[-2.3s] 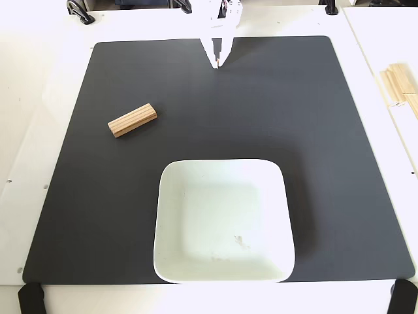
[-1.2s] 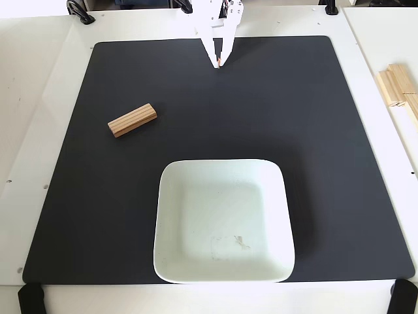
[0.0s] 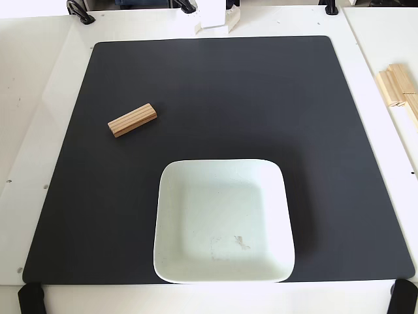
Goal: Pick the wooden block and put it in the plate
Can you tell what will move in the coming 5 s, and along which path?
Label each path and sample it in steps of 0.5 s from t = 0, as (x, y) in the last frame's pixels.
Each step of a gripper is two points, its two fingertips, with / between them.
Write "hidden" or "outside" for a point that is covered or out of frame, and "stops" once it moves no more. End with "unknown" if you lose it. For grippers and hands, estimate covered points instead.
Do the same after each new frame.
wooden block: (133, 120) (133, 120) (133, 120) (133, 120) (133, 121) (151, 111) (182, 94) (213, 78) (221, 150) (239, 199) (254, 212)
white robot gripper: outside outside (107, 85)/(119, 96) (124, 105)/(146, 126) (127, 115)/(143, 131) (143, 109)/(158, 119) (170, 97)/(194, 103) (197, 85)/(229, 86) (206, 154)/(237, 154) (214, 191)/(266, 182) (219, 191)/(279, 183)

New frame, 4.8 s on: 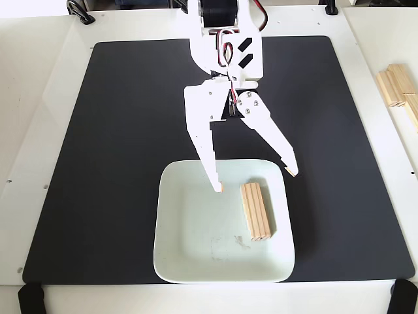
white robot gripper: (219, 191)/(294, 175) (217, 189)/(251, 185) (218, 153)/(224, 151) (223, 89)/(229, 87) (226, 61)/(231, 59) (215, 68)/(219, 66) (208, 68)/(213, 66) (203, 68)/(208, 67) stops

